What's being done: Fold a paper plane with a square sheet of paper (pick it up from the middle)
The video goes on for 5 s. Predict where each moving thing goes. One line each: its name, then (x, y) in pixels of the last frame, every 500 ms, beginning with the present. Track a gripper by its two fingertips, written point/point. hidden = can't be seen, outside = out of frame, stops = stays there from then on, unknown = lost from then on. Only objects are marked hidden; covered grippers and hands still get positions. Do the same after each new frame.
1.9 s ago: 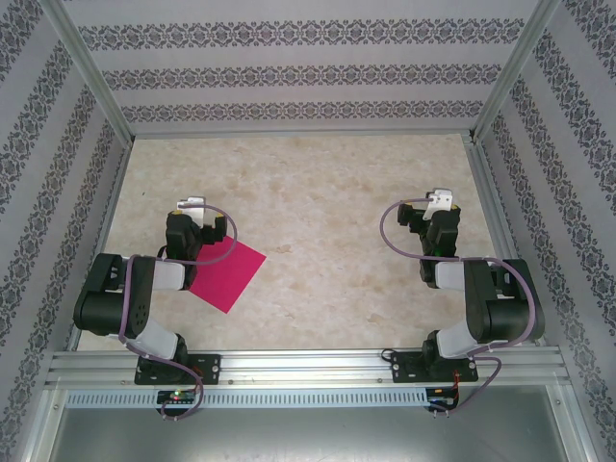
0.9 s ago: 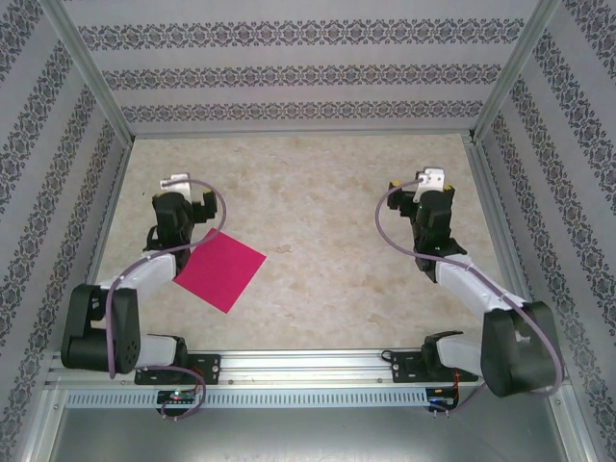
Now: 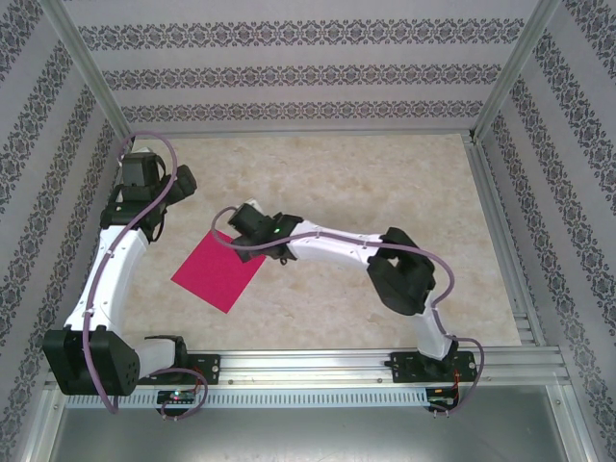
red square paper sheet: (219, 269) (219, 269) (225, 267) (258, 256) (290, 245) (322, 235) (323, 235) (320, 244) (316, 255) (316, 255) (308, 252)
robot's left gripper: (149, 194)/(183, 178) (147, 195)/(181, 178) (149, 196)/(182, 180) (152, 198)/(185, 181) (157, 200)/(189, 184) (160, 200)/(192, 184) (163, 201)/(195, 186) (176, 205)/(204, 189) (188, 217)/(214, 199) (190, 218)/(215, 199) (195, 220)/(219, 202)
robot's right gripper: (245, 244)/(274, 227) (238, 260)/(263, 239) (250, 258)/(274, 237) (333, 234)/(363, 225) (311, 236)/(339, 221) (314, 244)/(338, 226) (314, 245)/(336, 228) (309, 254)/(337, 247) (308, 251)/(339, 246) (299, 259)/(328, 252) (306, 255)/(321, 253)

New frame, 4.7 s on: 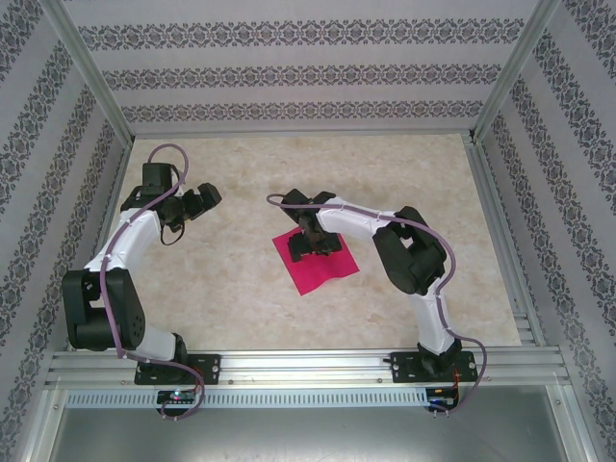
red square paper sheet: (316, 254) (302, 251) (284, 248) (301, 250) stops
robot's left gripper: (190, 218)/(216, 199) (206, 231)/(227, 214) (238, 247)/(254, 236) (247, 244)/(262, 234) (262, 245)/(275, 237) (265, 242)/(277, 235) (267, 241)/(277, 235) (270, 239)/(278, 234) (275, 240)/(281, 236) (281, 241)/(284, 238) (287, 241)/(288, 241)
robot's right gripper: (301, 259)/(328, 252) (294, 252)/(305, 253) (280, 246)/(290, 249) (301, 248)/(321, 250) (306, 245)/(324, 249) (304, 246)/(325, 249) stops

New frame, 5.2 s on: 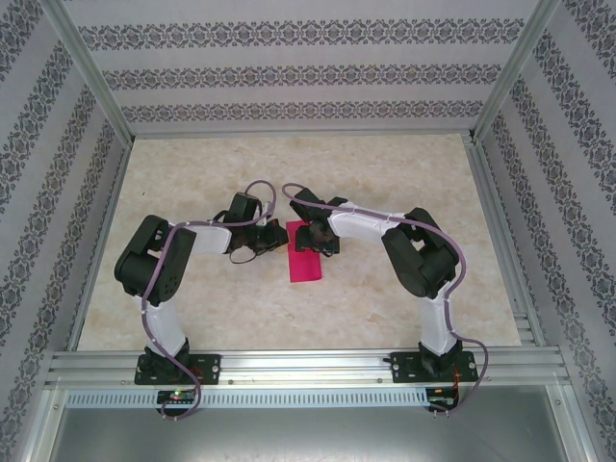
robot's right gripper: (305, 251)/(326, 252) (305, 251)/(326, 252) (302, 247)/(324, 250) (304, 231)/(319, 234) (295, 246)/(300, 247) (297, 249)/(302, 250) (301, 253)/(306, 254) (308, 257)/(311, 257) (315, 259)/(318, 259) (302, 263)/(305, 263) (309, 272)/(312, 272)

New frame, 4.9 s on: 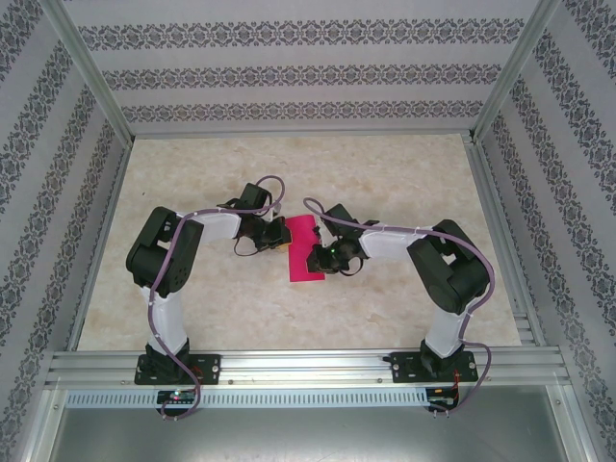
robot's right gripper: (309, 272)/(312, 272) (316, 276)/(319, 277) (309, 242)/(310, 242) (307, 242)/(307, 242) (321, 239)/(321, 239) (304, 230)/(304, 230) (313, 225)/(313, 225) (323, 212)/(324, 213) (304, 248)/(304, 248) (315, 261)/(315, 261) (320, 256)/(320, 256)

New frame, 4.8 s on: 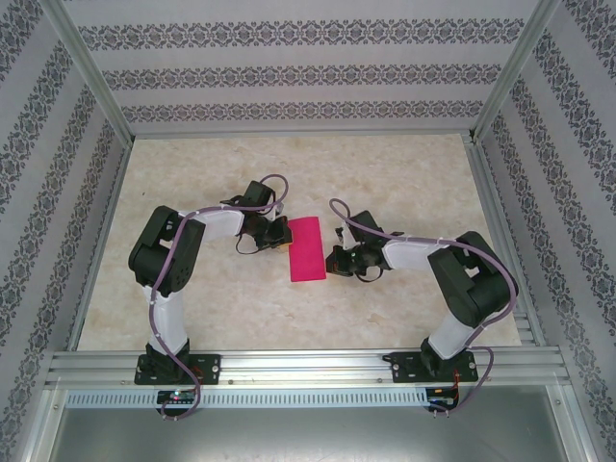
robot's left gripper: (289, 244)/(290, 244) (290, 245)/(290, 244) (290, 244)/(290, 244) (288, 244)/(291, 243) (265, 235)/(274, 231) (253, 254)/(263, 250) (258, 257)/(266, 254) (272, 263)/(283, 259) (281, 261)/(295, 255) (289, 248)/(301, 243) (303, 244)/(308, 242)
robot's right gripper: (326, 270)/(326, 270) (304, 252)/(305, 252) (314, 272)/(315, 272) (323, 264)/(323, 264) (319, 272)/(320, 272) (298, 274)/(299, 274) (293, 238)/(296, 238) (302, 237)/(312, 238) (308, 228)/(322, 231) stops

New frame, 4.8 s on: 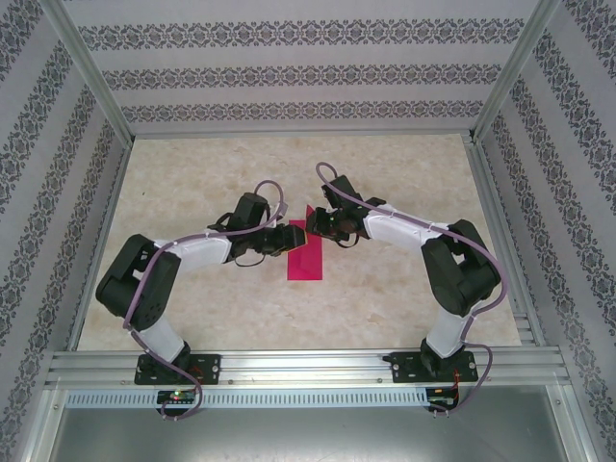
robot's left gripper: (297, 246)/(307, 242) (304, 234)/(304, 234) (301, 216)/(302, 216) (303, 242)/(303, 242) (291, 237)/(295, 240) (285, 235)/(294, 237) (300, 255)/(300, 255) (306, 261)/(306, 261) (304, 263)/(304, 263) stops
robot's right gripper: (309, 229)/(319, 232) (327, 220)/(337, 224) (357, 220)/(368, 225) (346, 235)/(353, 238) (313, 242)/(316, 243) (312, 246)/(314, 247) (312, 246)/(313, 246) (312, 247)/(312, 247) (310, 253)/(310, 253) stops

